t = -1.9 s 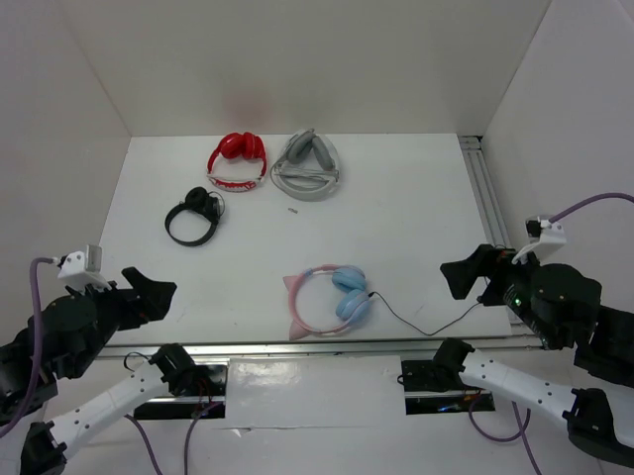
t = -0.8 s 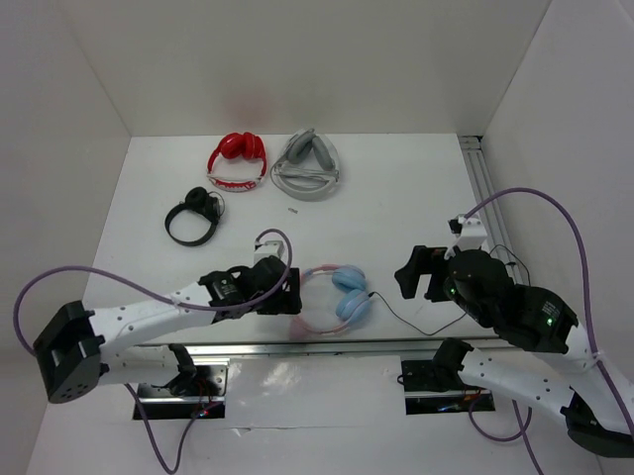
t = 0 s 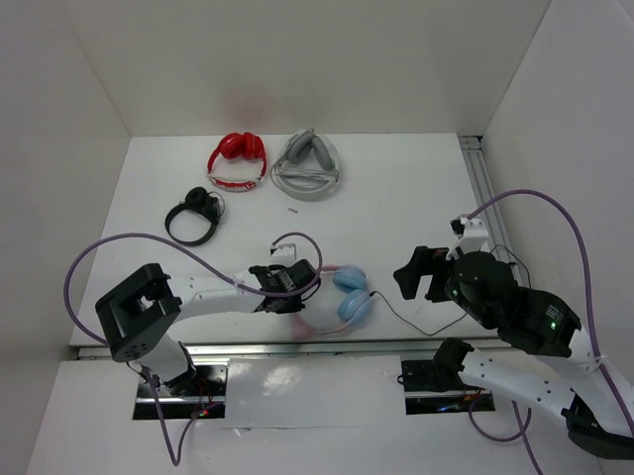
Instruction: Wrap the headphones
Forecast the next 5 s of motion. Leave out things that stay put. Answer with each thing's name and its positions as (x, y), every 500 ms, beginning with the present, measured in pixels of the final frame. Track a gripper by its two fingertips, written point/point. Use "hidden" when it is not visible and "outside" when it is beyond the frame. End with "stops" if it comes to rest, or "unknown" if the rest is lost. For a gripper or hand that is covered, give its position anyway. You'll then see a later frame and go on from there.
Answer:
pink and blue cat-ear headphones: (330, 300) (287, 271) (243, 242) (214, 226) (216, 228) (209, 231) (194, 211) (231, 230) (288, 262) (307, 298) (321, 321)
robot's left gripper: (290, 305)/(294, 305) (248, 282)/(248, 282) (140, 222)/(140, 222) (156, 230)/(156, 230) (155, 228)/(155, 228) (155, 230)/(155, 230) (131, 217)/(131, 217) (177, 226)/(177, 226) (253, 243)/(253, 243) (279, 272)/(279, 272) (290, 282)/(290, 282)
robot's right gripper: (395, 272)/(430, 269) (370, 271)/(402, 260) (310, 272)/(330, 243) (287, 262)/(306, 230) (302, 235)/(304, 232) (288, 254)/(306, 232) (314, 265)/(314, 264) (326, 245)/(326, 245) (332, 259)/(332, 259) (355, 244)/(355, 244) (372, 229)/(372, 229)

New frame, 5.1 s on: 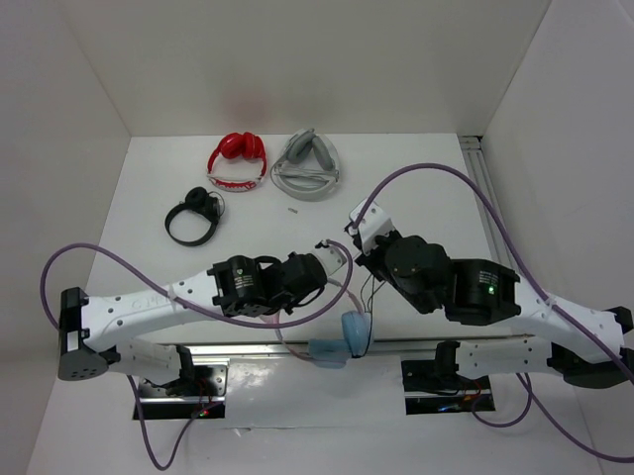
pink and blue cat-ear headphones: (324, 327) (318, 334) (321, 338) (298, 307) (220, 220) (193, 194) (205, 174) (238, 181) (228, 171) (221, 149) (223, 163)
robot's left gripper: (293, 287)/(293, 287) (289, 291)/(289, 291) (298, 298)/(298, 298) (271, 274)/(271, 274) (149, 227)/(149, 227) (124, 209)/(124, 209) (147, 182)/(147, 182) (188, 192)/(188, 192) (181, 189)/(181, 189) (170, 174)/(170, 174) (175, 185)/(175, 185)
robot's right gripper: (363, 236)/(363, 236) (359, 237)/(359, 237) (339, 247)/(339, 247) (322, 263)/(322, 263) (308, 269)/(308, 269) (331, 261)/(331, 261) (330, 272)/(330, 272) (313, 258)/(313, 258) (285, 291)/(285, 291) (280, 294)/(280, 294) (298, 287)/(298, 287)

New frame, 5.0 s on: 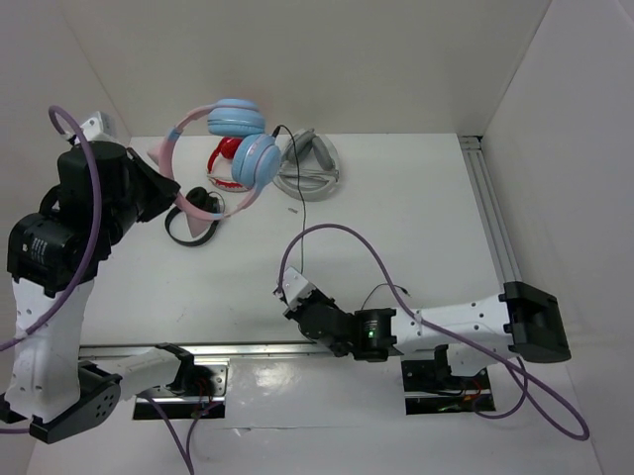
pink and blue cat-ear headphones: (222, 161) (247, 190) (269, 220) (269, 268) (283, 301) (287, 317) (281, 312) (278, 299) (260, 282) (257, 261) (257, 249)
robot's left gripper: (174, 185)/(174, 185) (197, 198)/(197, 198) (217, 224)/(217, 224) (232, 253)/(232, 253) (252, 270)/(252, 270) (256, 276)/(256, 276) (251, 268)/(251, 268) (245, 261)/(245, 261) (225, 248)/(225, 248) (215, 241)/(215, 241) (214, 237)/(214, 237)
robot's right gripper: (296, 289)/(296, 289) (271, 290)/(271, 290) (263, 308)/(263, 308) (300, 277)/(300, 277) (328, 254)/(328, 254) (338, 245)/(338, 245) (322, 266)/(323, 265) (310, 276)/(311, 275) (312, 274)/(312, 274) (306, 282)/(306, 282) (269, 299)/(269, 299)

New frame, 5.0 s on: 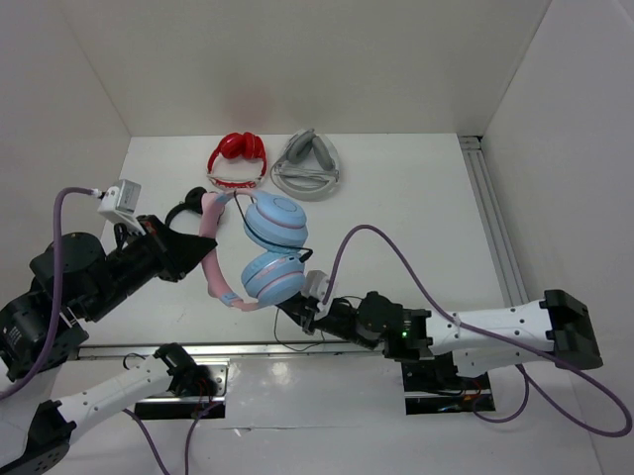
pink and blue cat-ear headphones: (257, 249) (247, 218) (227, 197) (217, 188) (212, 187) (216, 197) (238, 226) (254, 235) (242, 192) (253, 222) (286, 275)
robot's left gripper: (214, 237)/(214, 237) (200, 217)/(200, 217) (175, 206)/(175, 206) (166, 202)/(166, 202) (157, 198)/(157, 198) (159, 203)/(159, 203) (182, 224)/(182, 224) (203, 231)/(203, 231) (186, 204)/(186, 204) (202, 223)/(202, 223) (247, 249)/(247, 249)
robot's right gripper: (269, 299)/(269, 299) (250, 308)/(251, 306) (239, 327)/(239, 322) (237, 356)/(237, 351) (243, 362)/(243, 362) (236, 387)/(236, 387) (240, 361)/(240, 361) (259, 322)/(259, 322) (253, 365)/(253, 365) (255, 343)/(255, 343) (292, 287)/(292, 287)

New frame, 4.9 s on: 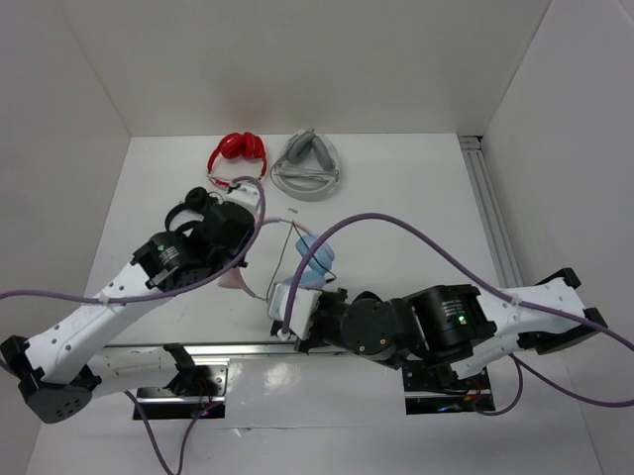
pink and blue cat-ear headphones: (282, 265) (303, 316) (311, 321) (314, 327) (309, 318) (307, 296) (296, 256) (310, 257) (309, 251) (303, 240) (293, 218)
robot's left gripper: (239, 243)/(239, 243) (273, 279)/(273, 279) (276, 277)/(276, 277) (281, 279)/(281, 279) (274, 266)/(274, 266) (266, 254)/(266, 254) (242, 237)/(242, 237) (265, 232)/(265, 232) (261, 226)/(261, 226) (249, 222)/(249, 222) (231, 204)/(231, 204)
robot's right gripper: (283, 298)/(283, 298) (325, 262)/(325, 262) (365, 243)/(365, 243) (370, 243)/(370, 243) (350, 265)/(350, 265) (343, 217)/(343, 217) (330, 183)/(330, 183) (307, 191)/(307, 191) (312, 193)/(312, 193) (303, 208)/(303, 205) (288, 236)/(288, 232)

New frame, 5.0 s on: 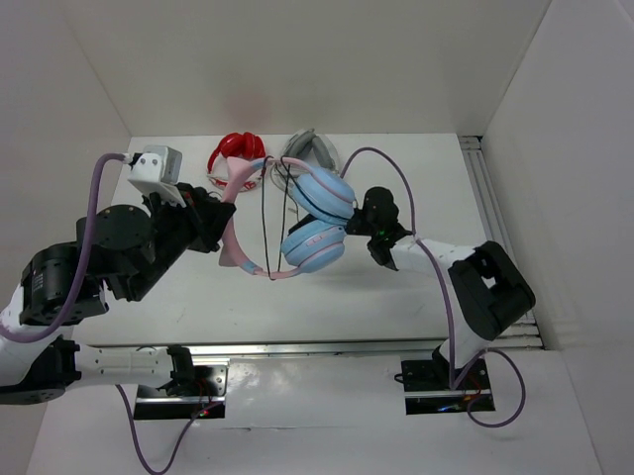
pink and blue cat-ear headphones: (293, 218) (292, 216) (267, 197) (259, 190) (267, 205) (275, 237) (285, 273) (292, 298) (296, 311) (297, 313) (291, 317)
robot's left gripper: (231, 204)/(231, 204) (230, 203)/(230, 203) (207, 200)/(207, 200) (202, 182)/(202, 182) (218, 195)/(218, 195) (231, 220)/(231, 220) (246, 250)/(246, 250) (259, 273)/(259, 273) (264, 281)/(264, 281) stops
robot's right gripper: (288, 236)/(288, 232) (282, 240)/(282, 238) (278, 264)/(278, 264) (268, 296)/(268, 296) (267, 299)/(267, 299) (266, 285)/(266, 285) (280, 279)/(280, 279) (293, 277)/(293, 277) (303, 279)/(303, 279) (311, 277)/(311, 277) (317, 268)/(317, 266)

